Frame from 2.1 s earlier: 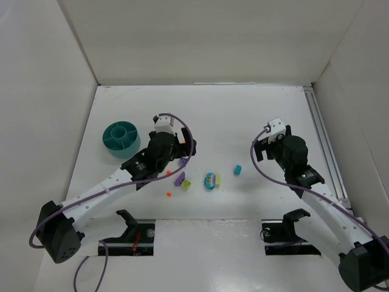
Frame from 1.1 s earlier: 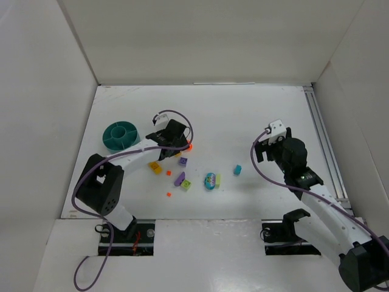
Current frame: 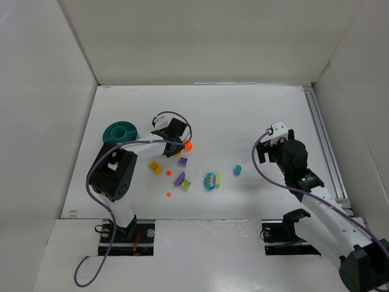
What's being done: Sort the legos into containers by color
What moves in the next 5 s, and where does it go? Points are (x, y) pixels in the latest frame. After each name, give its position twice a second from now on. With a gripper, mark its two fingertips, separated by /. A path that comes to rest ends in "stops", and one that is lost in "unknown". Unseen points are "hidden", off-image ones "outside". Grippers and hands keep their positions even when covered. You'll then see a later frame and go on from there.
small yellow brick: (177, 153) hidden hidden hidden hidden hidden hidden (110, 138) (110, 138) (110, 138) hidden
long yellow brick: (155, 167) (155, 167) (155, 167) (155, 167) (155, 167) (155, 167) (155, 167) (155, 167) (155, 167) (155, 164) (145, 137)
robot's left gripper: (173, 152)/(178, 148) (144, 128)/(149, 123) (94, 129)/(99, 122) (99, 130)/(104, 125) (100, 127)/(105, 121) (97, 130)/(110, 116) (147, 139)/(165, 126) (149, 166)/(166, 154) (147, 169)/(159, 159) (151, 166)/(157, 162) (129, 131)/(133, 125)
robot's right gripper: (259, 146)/(280, 139) (259, 147)/(280, 139) (258, 149)/(278, 141) (259, 150)/(279, 142) (258, 152)/(277, 145) (258, 150)/(278, 142) (256, 149)/(277, 141) (253, 153)/(272, 144) (253, 154)/(272, 146) (254, 154)/(273, 146) (255, 153)/(275, 145)

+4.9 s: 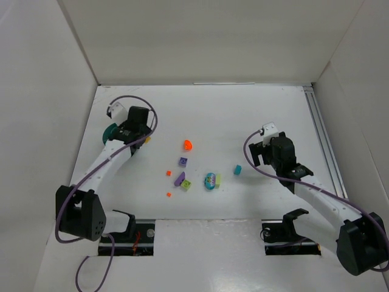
long yellow brick: (145, 137) hidden hidden hidden hidden hidden (109, 137) stops
robot's left gripper: (137, 135)/(142, 130) (89, 124)/(92, 118) (92, 128)/(96, 122) (99, 126)/(103, 121) (100, 132)/(108, 122) (102, 122)/(118, 105) (177, 136)/(199, 133) (170, 157)/(190, 153) (169, 158)/(189, 154) (169, 159)/(189, 155) (175, 156)/(194, 153)
robot's right gripper: (255, 153)/(275, 145) (259, 152)/(279, 145) (260, 152)/(280, 146) (260, 152)/(281, 145) (261, 151)/(282, 145) (261, 149)/(282, 143) (247, 157)/(266, 148) (231, 168)/(250, 164) (235, 174)/(251, 173) (237, 171)/(244, 170) (223, 162)/(228, 158)

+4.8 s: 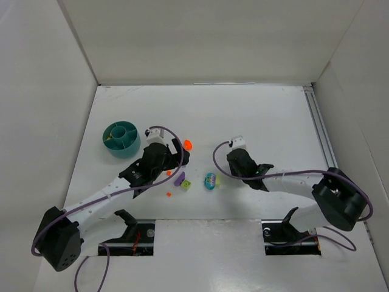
robot's left gripper: (169, 158)/(189, 153) (190, 154)/(206, 156) (199, 155)/(208, 158) (201, 156)/(205, 157) (186, 142)/(192, 142) (120, 125)/(125, 120) (114, 128)/(119, 124) (110, 133)/(120, 123) (118, 126)/(137, 114) (146, 133)/(165, 128) (148, 134)/(167, 129)
robot's right gripper: (233, 167)/(239, 165) (207, 162)/(209, 156) (201, 163)/(202, 156) (201, 162)/(202, 155) (200, 167)/(206, 144) (221, 152)/(233, 133) (237, 149)/(252, 133) (238, 151)/(252, 134) (225, 166)/(236, 148) (215, 189)/(219, 170) (213, 188)/(217, 170)

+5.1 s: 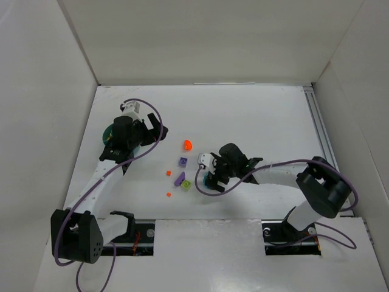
teal oval printed brick: (209, 181) (208, 179) (208, 179) (210, 178) (210, 168) (210, 160) (208, 159) (196, 148) (174, 142) (140, 133) hidden
robot's left gripper: (148, 134)/(167, 129) (148, 134)/(167, 129) (149, 134)/(168, 130) (150, 134)/(168, 130) (173, 137)/(186, 140) (204, 153)/(213, 159) (211, 155)/(214, 157) (198, 144)/(201, 146) (183, 138)/(188, 139) (122, 126)/(128, 122) (107, 128)/(112, 123)
robot's right gripper: (210, 187)/(213, 169) (210, 188)/(214, 170) (213, 189)/(217, 173) (213, 184)/(216, 174) (214, 175)/(217, 163) (212, 166)/(215, 154) (211, 166)/(214, 154) (210, 173)/(213, 162) (210, 177)/(213, 166) (211, 173)/(215, 161) (213, 170)/(216, 159)

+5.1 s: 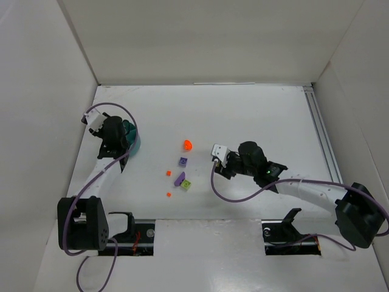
long lime green brick: (217, 165) (219, 162) (222, 161) (221, 164) (215, 165) (211, 161) (208, 161) (208, 160) (207, 159) (193, 141) hidden
robot's left gripper: (105, 127)/(110, 121) (108, 129)/(112, 123) (108, 129)/(114, 123) (107, 125)/(122, 111) (180, 128)/(192, 135) (205, 153)/(210, 165) (209, 154)/(212, 160) (209, 153)/(212, 158) (208, 152)/(211, 156) (192, 135)/(198, 138) (121, 132)/(127, 125)
robot's right gripper: (214, 169)/(217, 158) (216, 166)/(220, 155) (218, 165)/(222, 154) (216, 167)/(219, 155) (210, 174)/(209, 160) (205, 167)/(204, 153) (202, 168)/(202, 154) (203, 163)/(204, 150) (203, 164)/(207, 139) (206, 160)/(211, 135) (213, 158)/(222, 135)

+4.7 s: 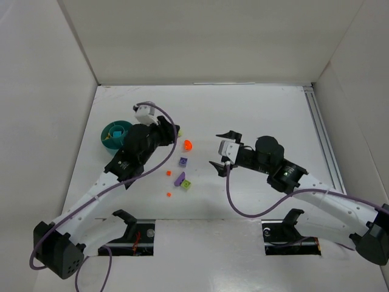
long lime green brick: (178, 131) hidden hidden hidden hidden hidden (120, 145) stops
robot's left gripper: (170, 126)/(177, 126) (104, 136)/(109, 129) (96, 138)/(101, 131) (101, 139)/(106, 133) (102, 139)/(109, 130) (113, 133)/(127, 121) (180, 162)/(197, 163) (180, 196)/(198, 196) (181, 190)/(197, 190) (177, 187)/(192, 186) (185, 187)/(194, 188)
robot's right gripper: (209, 160)/(216, 136) (214, 157)/(223, 135) (220, 153)/(229, 132) (222, 153)/(231, 132) (221, 155)/(228, 134) (222, 153)/(232, 133) (239, 152)/(254, 138) (239, 156)/(253, 141) stops

